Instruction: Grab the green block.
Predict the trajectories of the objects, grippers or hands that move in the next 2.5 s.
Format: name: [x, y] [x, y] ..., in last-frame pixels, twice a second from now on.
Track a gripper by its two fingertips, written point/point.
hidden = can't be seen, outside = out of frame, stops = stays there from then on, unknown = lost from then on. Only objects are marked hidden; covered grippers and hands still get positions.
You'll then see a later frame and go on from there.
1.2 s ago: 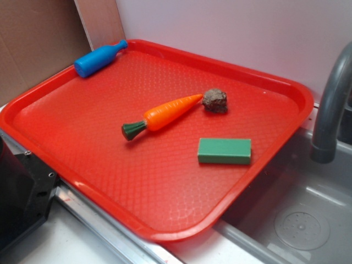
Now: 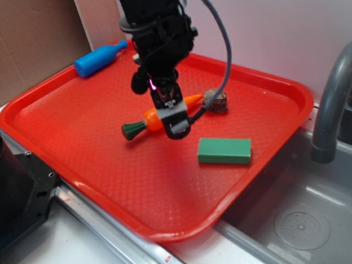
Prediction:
green block: [224, 151] [224, 151] [224, 151] [200, 140] [158, 120] [65, 50]
robot's right gripper: [168, 96]/[182, 127] [193, 124]/[197, 162] [234, 137]/[234, 174] [234, 147]/[235, 176] [171, 117]/[176, 139] [53, 39]/[70, 46]

